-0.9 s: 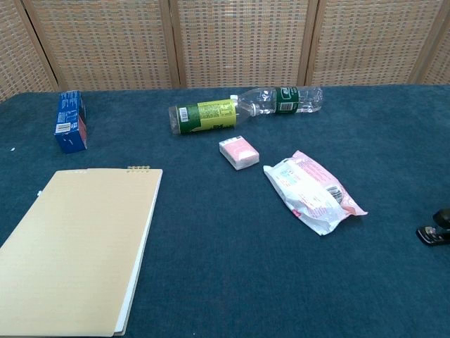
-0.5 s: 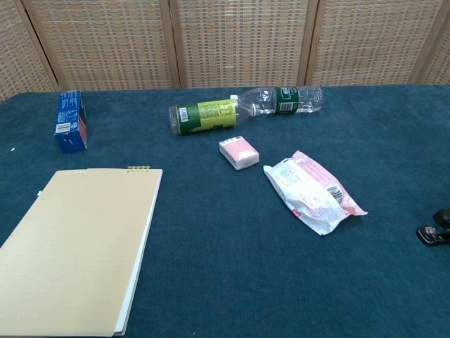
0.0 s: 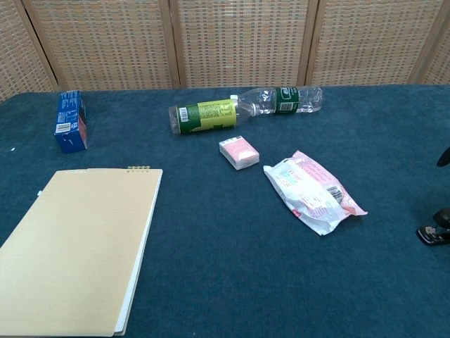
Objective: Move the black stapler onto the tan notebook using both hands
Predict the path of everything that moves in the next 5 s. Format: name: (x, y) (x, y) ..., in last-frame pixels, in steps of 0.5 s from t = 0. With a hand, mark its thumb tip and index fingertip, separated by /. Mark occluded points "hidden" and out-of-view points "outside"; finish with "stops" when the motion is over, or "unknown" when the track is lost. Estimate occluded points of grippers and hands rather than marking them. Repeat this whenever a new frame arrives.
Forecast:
black stapler: (449, 226) (449, 226) (449, 226) (446, 211) (373, 187) (254, 220) (209, 243) (200, 242) (195, 242) stops
left robot hand: outside outside outside outside outside outside outside outside outside (0, 176)/(15, 87) (54, 209)/(111, 124)
right robot hand: (449, 197)/(438, 165) (449, 222)/(429, 201) (449, 238)/(431, 223) (449, 226)/(429, 210) (373, 208)/(347, 189) (266, 231)/(235, 226) (229, 250)/(185, 252) (237, 238)/(153, 246) (278, 194)/(173, 186) (396, 124)/(342, 87) outside

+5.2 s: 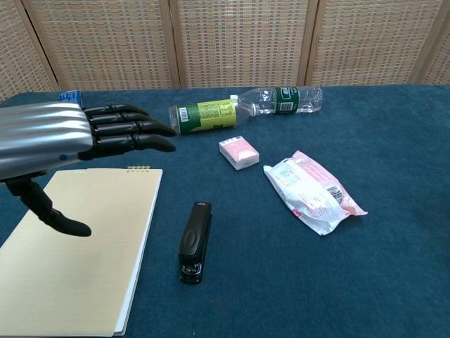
black stapler: (195, 242) (195, 242) (195, 242) (195, 242) (195, 242) (195, 242) (196, 245) (183, 224) (129, 204) (68, 205) (63, 232)
left robot hand: (89, 232)/(174, 149) (140, 215)/(200, 198) (182, 238)/(234, 236) (183, 249)/(235, 252) (182, 249)/(228, 253) (183, 250)/(226, 252) (186, 253)/(225, 254) (173, 231)/(205, 228) (119, 211)/(147, 206) (56, 215)/(84, 204) (42, 232)/(78, 189)

